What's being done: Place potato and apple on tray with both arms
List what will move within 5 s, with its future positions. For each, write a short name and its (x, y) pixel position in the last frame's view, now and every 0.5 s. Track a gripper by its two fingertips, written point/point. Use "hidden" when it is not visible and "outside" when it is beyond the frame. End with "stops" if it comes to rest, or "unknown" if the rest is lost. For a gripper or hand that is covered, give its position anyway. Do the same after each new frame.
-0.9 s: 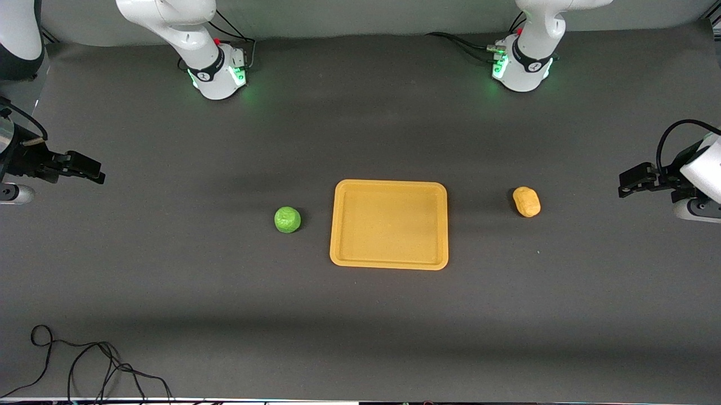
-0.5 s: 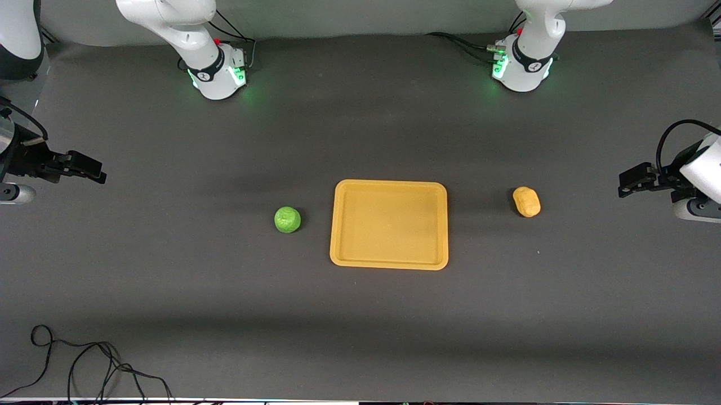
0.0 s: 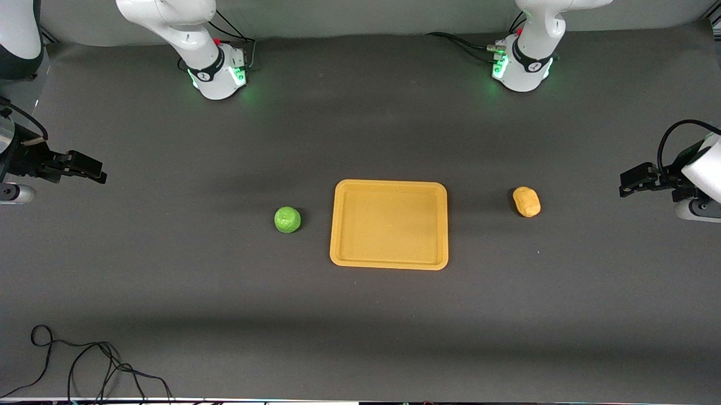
yellow potato: (526, 201) (526, 201) (526, 201) (526, 201) (526, 201) (526, 201) (519, 199) (479, 206) (438, 212) (425, 219) (425, 219)
robot's left gripper: (624, 192)/(672, 196) (626, 191)/(674, 195) (619, 188)/(667, 192) (597, 187)/(641, 192) (557, 208)/(591, 211) (522, 207)/(548, 211) (513, 202)/(533, 204) (493, 221)/(513, 221) (425, 217)/(445, 219) (416, 219)/(435, 220) (415, 219)/(443, 222)
robot's right gripper: (62, 179)/(104, 180) (67, 179)/(107, 179) (73, 179)/(114, 178) (146, 172)/(187, 172) (216, 153)/(256, 155) (224, 152)/(263, 155) (236, 169)/(273, 171) (256, 193)/(287, 194) (271, 215)/(300, 216) (272, 222)/(300, 222) (277, 225)/(296, 225)

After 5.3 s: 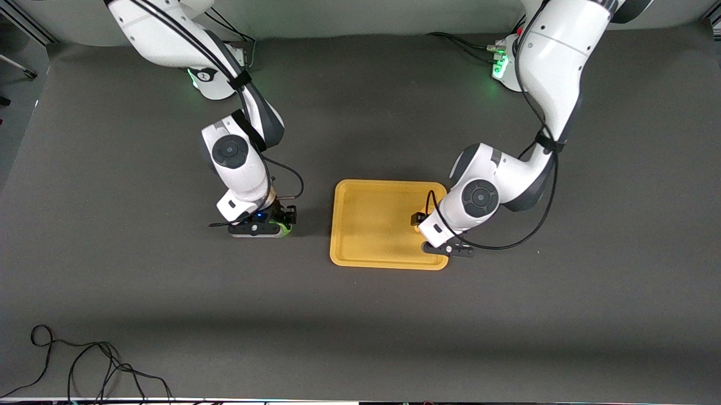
green apple: (279, 222) (294, 201) (331, 184) (388, 187) hidden hidden (379, 226) stops
robot's left gripper: (419, 225)/(449, 228) (494, 221)/(532, 219) (550, 181)/(596, 176) (561, 179)/(607, 173) (584, 185)/(629, 182) (594, 182)/(640, 182) (614, 170)/(662, 172) (615, 171)/(663, 175) (638, 168)/(685, 172) (635, 170)/(681, 173) (632, 171)/(678, 174)
robot's right gripper: (267, 227)/(288, 227) (247, 203)/(274, 204) (330, 179)/(356, 181) (375, 194)/(399, 197) (375, 223)/(396, 226) (368, 228)/(388, 231) (359, 221)/(390, 227) (311, 175)/(352, 182) (168, 181)/(212, 183) (78, 178)/(120, 179) (63, 179)/(105, 180)

